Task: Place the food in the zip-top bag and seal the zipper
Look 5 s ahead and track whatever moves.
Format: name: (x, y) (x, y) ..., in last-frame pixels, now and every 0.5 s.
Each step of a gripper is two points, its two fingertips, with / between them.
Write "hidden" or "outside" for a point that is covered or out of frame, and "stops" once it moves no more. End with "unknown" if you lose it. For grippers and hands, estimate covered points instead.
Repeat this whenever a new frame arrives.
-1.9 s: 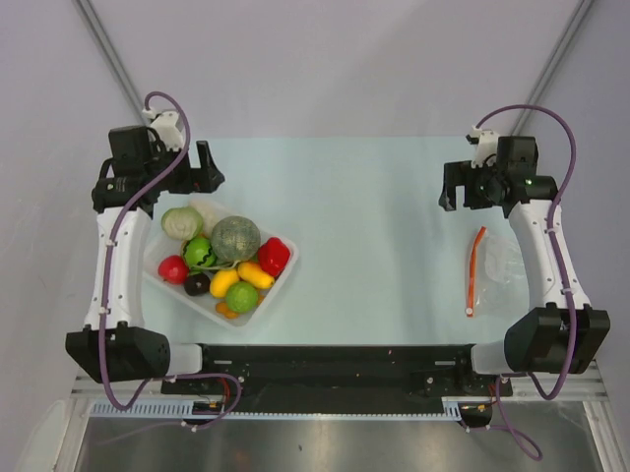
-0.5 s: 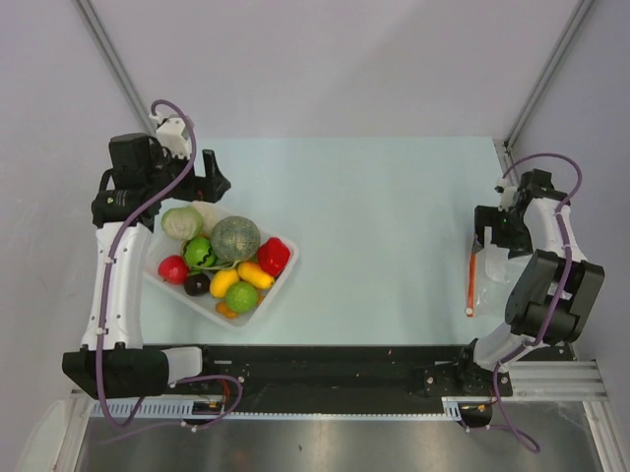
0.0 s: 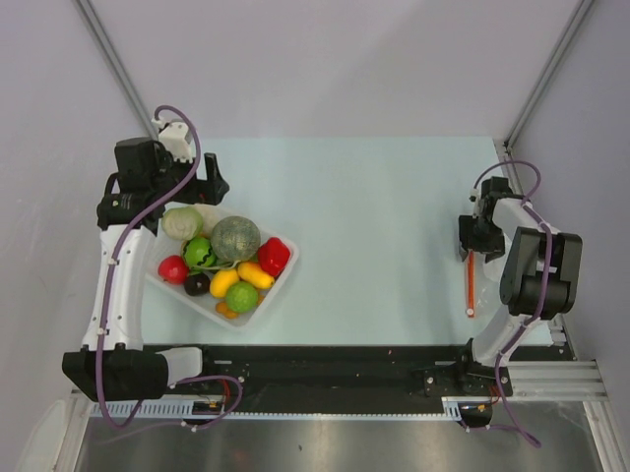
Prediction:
clear zip-top bag with orange zipper: (498, 276) (483, 256) (420, 229) (381, 227) (367, 234) (357, 233) (346, 231) (340, 228) (336, 219) (343, 231) (341, 237)
robot's left gripper: (194, 182)/(228, 186) (194, 183)/(228, 187) (267, 180)/(292, 197) (342, 214)/(359, 230) (348, 221)/(348, 221) (321, 220)/(321, 220) (326, 220)/(326, 220) (321, 217)/(321, 217) (314, 209)/(314, 209) (297, 214)/(304, 215) (217, 205)/(247, 212)
robot's right gripper: (464, 259)/(485, 260) (466, 247)/(466, 247) (410, 196)/(410, 196) (375, 207)/(375, 207) (374, 215)/(374, 215) (387, 225)/(407, 222) (370, 225)/(390, 220) (353, 226)/(377, 224) (350, 223)/(350, 223) (360, 234)/(360, 234) (353, 242)/(353, 242)

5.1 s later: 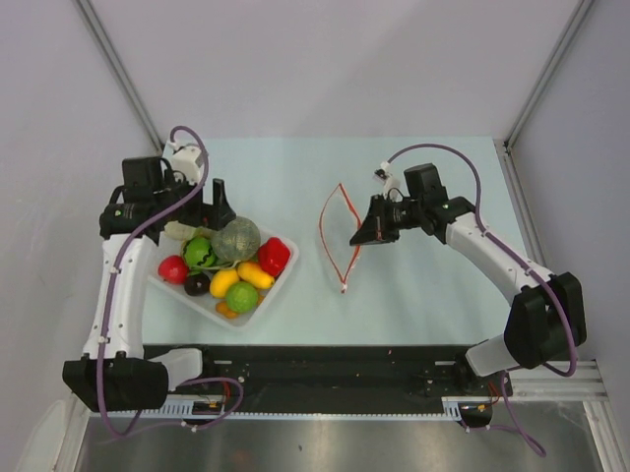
clear zip-top bag with orange zipper: (341, 238) (338, 239) (338, 239) (336, 238) (336, 238) (336, 238) (334, 237) (333, 240) (332, 246) (333, 253) (330, 257)
netted grey-green melon: (235, 239) (235, 239) (235, 239) (235, 239) (235, 239) (238, 229) (250, 191) (306, 207) (322, 225) (317, 236) (324, 250)
robot's left gripper: (205, 208)/(236, 215) (215, 255)/(229, 269) (222, 268)/(226, 278) (229, 269)/(231, 277) (229, 262)/(230, 268) (223, 255)/(223, 255) (241, 211)/(241, 211) (313, 226)/(313, 226) (308, 244)/(308, 244) (302, 243)/(302, 243) (317, 240)/(325, 248)
robot's right gripper: (351, 243)/(351, 243) (349, 243)/(349, 243) (349, 244)/(349, 244) (351, 243)/(351, 243) (351, 244)/(351, 244) (350, 245)/(350, 245) (344, 243)/(344, 243) (339, 244)/(339, 244) (341, 242)/(341, 242) (340, 242)/(340, 242) (336, 245)/(336, 245)

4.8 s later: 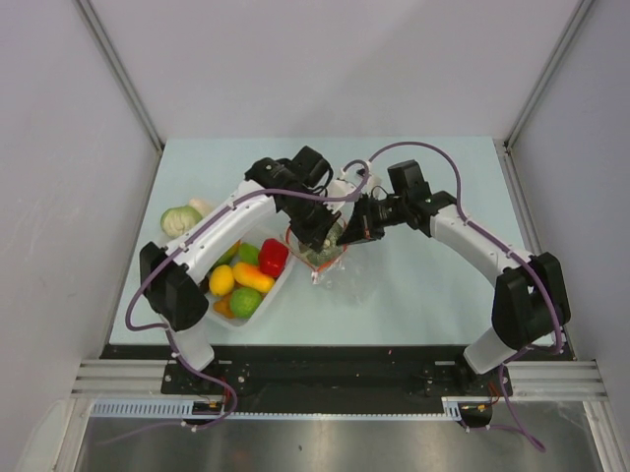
netted grey-green melon: (322, 244) (330, 263) (332, 266) (327, 258) (338, 259) stops
pale green cabbage: (182, 223) (182, 223) (182, 223) (182, 223) hidden (182, 223) (182, 223) (182, 225) (189, 218) (267, 220) (325, 238)
robot's left gripper: (319, 249)/(320, 250) (279, 210)/(296, 220) (300, 243)/(302, 244) (312, 245)/(312, 245) (294, 223)/(309, 234) (213, 221)/(242, 225) (158, 211)/(194, 211) (166, 219)/(200, 219) (187, 222)/(189, 222) (261, 196)/(262, 196) (332, 239)/(332, 241)
robot's right gripper: (337, 243)/(337, 243) (337, 245)/(337, 245) (342, 242)/(342, 242) (358, 240)/(360, 240) (362, 239)/(362, 239) (362, 244)/(362, 244) stops

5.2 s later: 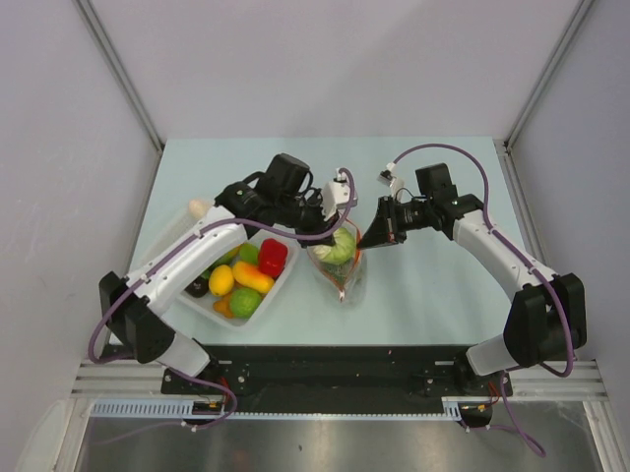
netted grey-green melon: (342, 264) (344, 266) (347, 268) (351, 268) (352, 268) (353, 268) (353, 269) (354, 271) (358, 274) (360, 274) (368, 273)
small striped green watermelon: hidden (199, 257) (198, 256) (197, 255) (197, 256) (197, 254) (213, 234) (321, 230) (337, 268) (335, 273) (336, 275)
robot's left gripper: (333, 238)/(334, 241) (335, 228)/(337, 233) (323, 207)/(338, 239) (249, 185)/(273, 210) (215, 245)/(240, 260) (183, 242)/(212, 256) (203, 222)/(224, 234) (317, 224)/(329, 246) (327, 260)/(339, 286) (298, 253)/(300, 288) (311, 287)/(310, 291)

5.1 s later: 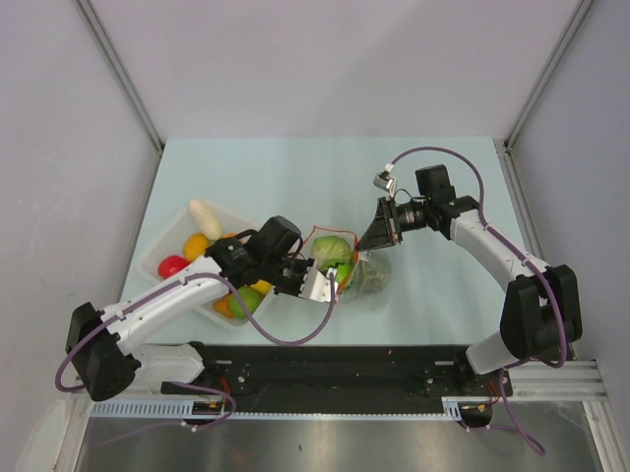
clear zip-top bag with orange zipper: (346, 266) (340, 273) (342, 276) (339, 280) (341, 281) (341, 282) (343, 281) (341, 284) (342, 286) stops
netted grey-green melon: (369, 272) (353, 282) (358, 284) (357, 285) (357, 286) (356, 285) (352, 280) hidden hidden (352, 285) (352, 285)
pale green cabbage: (332, 253) (322, 259) (324, 268) (321, 272) (320, 274) (317, 275) hidden (324, 295) (323, 298) (325, 299) (328, 303)
small striped green watermelon: (337, 275) (342, 291) (351, 296) (344, 301) (343, 304) (342, 302) (358, 288) stops
robot's left gripper: (312, 287)/(312, 287) (319, 268)/(319, 268) (318, 302)/(317, 304) (261, 229)/(272, 251) (300, 269)/(295, 303) (322, 310)/(322, 310) (349, 294)/(349, 294) (357, 291)/(357, 291) (355, 295)/(355, 295) (352, 260)/(353, 276) (371, 264)/(371, 284)
robot's right gripper: (356, 248)/(356, 248) (357, 250)/(357, 250) (356, 251)/(356, 251) (357, 257)/(357, 257) (354, 261)/(354, 261) (341, 258)/(342, 258) (383, 240)/(395, 221) (374, 290)/(380, 262) (367, 285)/(368, 276) (368, 280)/(368, 280) (368, 279)/(368, 279)

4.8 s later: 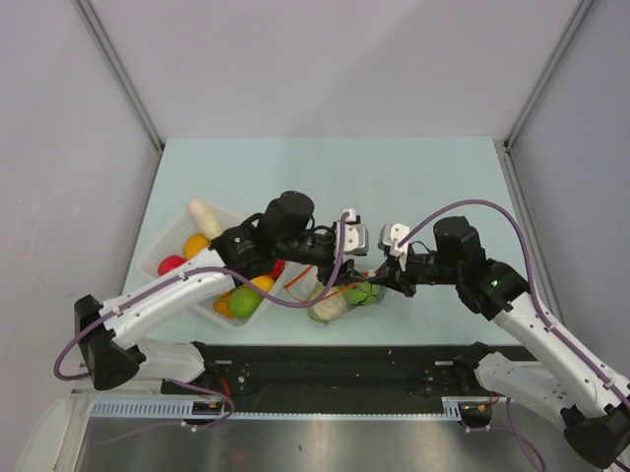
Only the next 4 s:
clear zip-top bag with orange zipper: (341, 290) (342, 289) (352, 283) (367, 269) (381, 244) (378, 193) (368, 223) (370, 235) (373, 237)
netted grey-green melon: (352, 285) (355, 285) (371, 288) (383, 280) (390, 262) (384, 191) (373, 208) (372, 215) (374, 216)
pale green cabbage: (328, 303) (329, 302) (338, 295) (349, 277) (361, 248) (360, 198) (356, 235) (359, 250) (360, 251)
small striped green watermelon: (361, 289) (363, 288) (372, 279) (386, 264) (400, 239) (396, 192) (391, 230) (394, 247) (396, 250)
robot's left gripper: (367, 257)/(367, 279) (374, 274)/(374, 276) (353, 268)/(353, 269) (318, 258)/(318, 259) (316, 231)/(316, 232) (330, 177)/(330, 179) (325, 263)/(325, 264) (315, 225)/(325, 256) (240, 165)/(266, 178)
robot's right gripper: (368, 279)/(368, 279) (368, 279)/(368, 279) (381, 263)/(381, 263) (408, 240)/(408, 240) (422, 222)/(422, 222) (414, 177)/(414, 177) (399, 255)/(402, 250) (407, 262)/(424, 234) (442, 194)/(472, 185)

